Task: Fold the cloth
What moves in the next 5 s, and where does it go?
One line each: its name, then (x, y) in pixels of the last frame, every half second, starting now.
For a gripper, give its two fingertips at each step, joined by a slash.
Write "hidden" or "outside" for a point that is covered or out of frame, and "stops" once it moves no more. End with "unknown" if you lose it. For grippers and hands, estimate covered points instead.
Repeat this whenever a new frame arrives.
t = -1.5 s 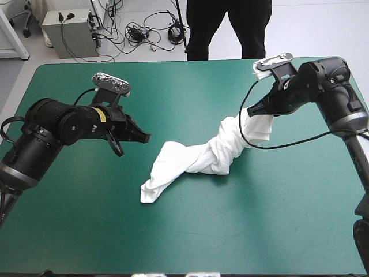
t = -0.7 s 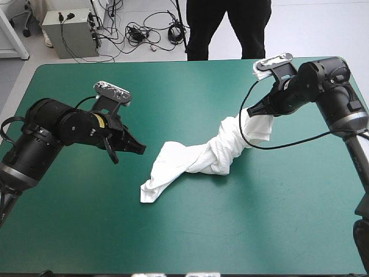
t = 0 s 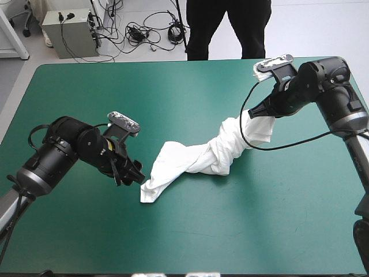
white T-shirt: (208, 153) (208, 153) (208, 153) (208, 152) (204, 137) (186, 111) (170, 143) (190, 165) (205, 158) (207, 155) (206, 155)
left gripper: (127, 184)/(140, 166) (134, 185)/(143, 174) (142, 187)/(146, 182) (146, 183)/(148, 180) (136, 126)/(137, 122) (75, 82)/(75, 78) (40, 102)/(40, 97) (100, 132)/(101, 128) (141, 105)/(142, 102) (153, 108)/(157, 102) (144, 124)/(158, 111)
right gripper: (268, 115)/(266, 111) (268, 115)/(266, 111) (268, 115)/(266, 111) (268, 115)/(266, 111) (273, 97)/(271, 94) (315, 62)/(316, 57) (317, 93)/(319, 89) (285, 127)/(285, 123) (279, 110)/(278, 106) (275, 115)/(272, 109) (284, 122)/(278, 107)

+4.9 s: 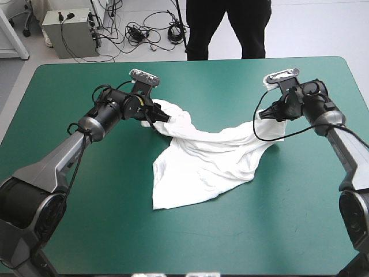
white T-shirt: (206, 155) (206, 155) (206, 155) (206, 155) (206, 155) (206, 155) (206, 149) (206, 134) (206, 120) (194, 108) (186, 126)
left gripper: (145, 119)/(159, 106) (142, 137)/(155, 122) (139, 155)/(151, 138) (141, 168)/(152, 151) (154, 168)/(162, 157) (156, 167)/(161, 162) (153, 158)/(154, 155) (143, 137)/(144, 134) (133, 116)/(134, 112) (88, 77)/(88, 72) (43, 46)/(42, 40)
right gripper: (280, 120)/(274, 106) (294, 128)/(288, 111) (308, 137)/(302, 116) (319, 143)/(313, 121) (313, 140)/(307, 119) (295, 137)/(290, 118) (284, 129)/(281, 114) (288, 105)/(286, 94) (292, 82)/(292, 75) (304, 51)/(305, 46) (315, 30)/(317, 25)

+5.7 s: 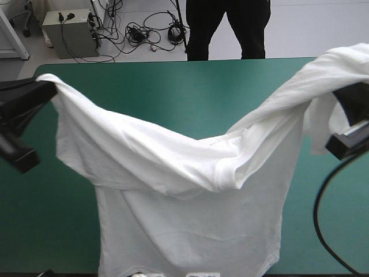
white T-shirt: (195, 176) (207, 166) (205, 163) (201, 160) (198, 157) stops
left gripper: (56, 91)/(55, 85) (124, 105)/(126, 102) (127, 103)/(130, 96) (129, 101)/(134, 89) (130, 99)/(137, 83) (111, 144)/(119, 123) (118, 183)/(127, 163) (129, 206)/(138, 190) (134, 209)/(139, 200) (136, 208)/(138, 204) (137, 207)/(138, 204)
right gripper: (333, 92)/(337, 86) (295, 71)/(295, 67) (282, 75)/(281, 66) (270, 79)/(268, 66) (258, 83)/(256, 66) (285, 117)/(279, 94) (294, 153)/(286, 129) (289, 177)/(279, 155) (280, 197)/(269, 177) (268, 201)/(258, 184) (263, 197)/(259, 191)

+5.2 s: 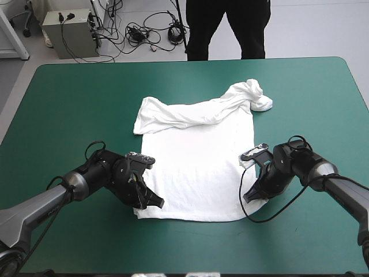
white T-shirt: (198, 157) (198, 146) (192, 132) (203, 131) (197, 106) (195, 75) (202, 37) (199, 80) (195, 123) (190, 150) (190, 157)
left gripper: (137, 207)/(138, 204) (132, 181)/(134, 178) (119, 112)/(119, 106) (62, 61)/(59, 52) outside outside outside outside (116, 181)/(118, 178) (112, 223)/(114, 220) (108, 230)/(114, 219)
right gripper: (262, 196)/(260, 193) (263, 166)/(261, 162) (288, 87)/(288, 81) (351, 20)/(354, 12) outside outside outside outside (275, 171)/(273, 168) (266, 224)/(264, 220) (268, 236)/(263, 225)

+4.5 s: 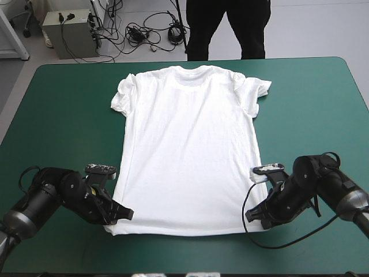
white T-shirt: (190, 150) (190, 157) (190, 164) (190, 164) (190, 164) (190, 164) (190, 164) (190, 164) (190, 164) (190, 163) (192, 154)
left gripper: (112, 223)/(114, 220) (108, 230)/(114, 219) (104, 235)/(115, 216) (104, 183)/(111, 161) (110, 167)/(117, 148) (116, 151)/(123, 136) (121, 141)/(126, 131) (124, 140)/(126, 135) (126, 139)/(127, 136) (124, 136)/(125, 133) (116, 120)/(116, 117)
right gripper: (266, 224)/(264, 220) (268, 236)/(263, 225) (271, 246)/(262, 227) (281, 190)/(273, 169) (273, 173)/(265, 153) (265, 157)/(258, 137) (259, 147)/(254, 129) (254, 148)/(250, 133) (250, 148)/(248, 140) (250, 144)/(248, 141) (259, 121)/(258, 118)

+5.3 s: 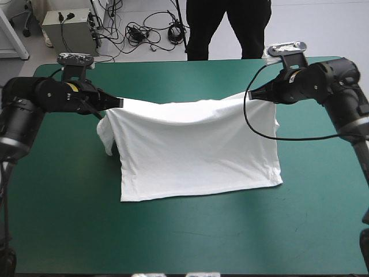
white T-shirt: (195, 145) (193, 128) (195, 138) (197, 99) (204, 72) (204, 110) (203, 148) (202, 160) stops
left gripper: (109, 107)/(110, 104) (84, 91)/(84, 86) (85, 84)/(84, 79) (117, 38)/(117, 34) (132, 44)/(133, 41) (126, 111)/(127, 107) (119, 177)/(121, 174) (117, 198)/(121, 188) (111, 177)/(118, 161) (103, 141)/(111, 118) (103, 141)/(111, 118)
right gripper: (270, 99)/(269, 96) (298, 82)/(298, 77) (306, 82)/(307, 77) (278, 45)/(278, 41) (277, 50)/(277, 47) (278, 113)/(276, 110) (278, 177)/(276, 173) (276, 197)/(272, 185) (278, 181)/(274, 164) (283, 151)/(279, 134) (280, 152)/(278, 139)

